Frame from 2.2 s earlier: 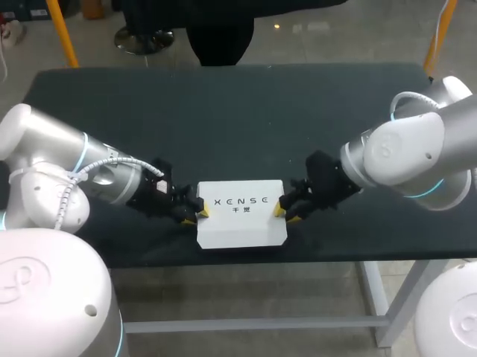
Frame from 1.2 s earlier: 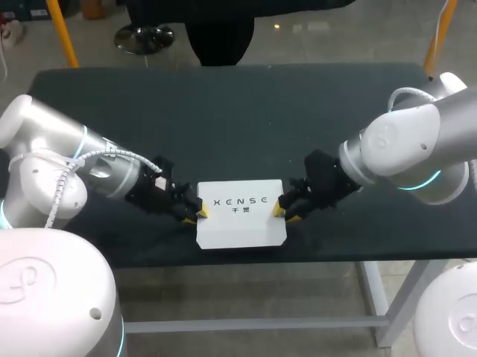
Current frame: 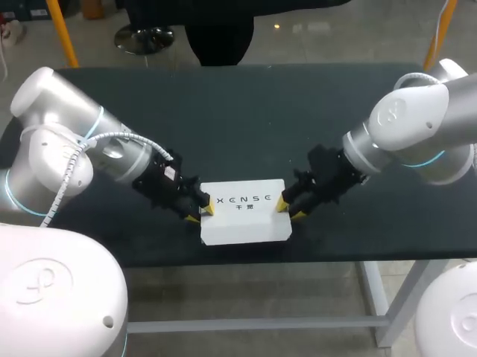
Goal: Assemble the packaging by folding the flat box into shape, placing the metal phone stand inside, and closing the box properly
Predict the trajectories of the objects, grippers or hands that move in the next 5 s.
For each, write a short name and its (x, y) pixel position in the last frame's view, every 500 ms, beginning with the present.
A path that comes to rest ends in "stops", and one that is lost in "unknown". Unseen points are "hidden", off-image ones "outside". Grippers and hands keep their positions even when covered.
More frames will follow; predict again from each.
robot's left gripper: (202, 212) (202, 210) (203, 206) (203, 203) (203, 198) (203, 197) (202, 197) (202, 195) (201, 193) (201, 190) (200, 189)
robot's right gripper: (289, 211) (288, 208) (289, 205) (288, 202) (288, 199) (287, 197) (288, 194) (287, 191) (286, 189) stops

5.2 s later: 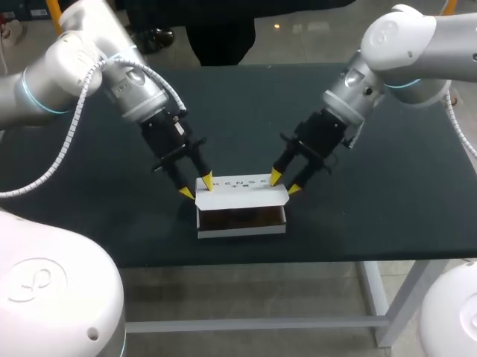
robot's left gripper: (200, 188) (199, 188) (199, 187) (199, 186) (198, 185) (198, 183) (197, 180) (197, 176) stops
robot's right gripper: (283, 187) (282, 187) (282, 185) (281, 184) (280, 182) (278, 180) (276, 178) stops

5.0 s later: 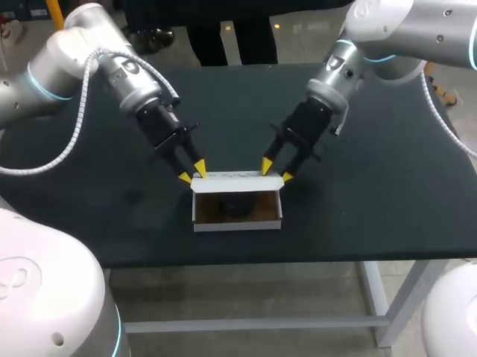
robot's left gripper: (196, 176) (198, 183) (195, 187) (194, 190) (194, 189) (188, 185) (188, 180) (197, 174) (195, 180) (202, 186) (201, 190)
robot's right gripper: (274, 177) (276, 182) (274, 186) stops

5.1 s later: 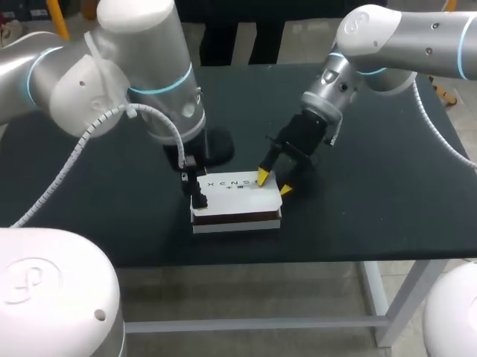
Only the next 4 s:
robot's left gripper: (202, 188) (206, 187) (209, 194) (211, 196) (215, 198) (217, 196) (220, 197) (220, 202) (220, 205)

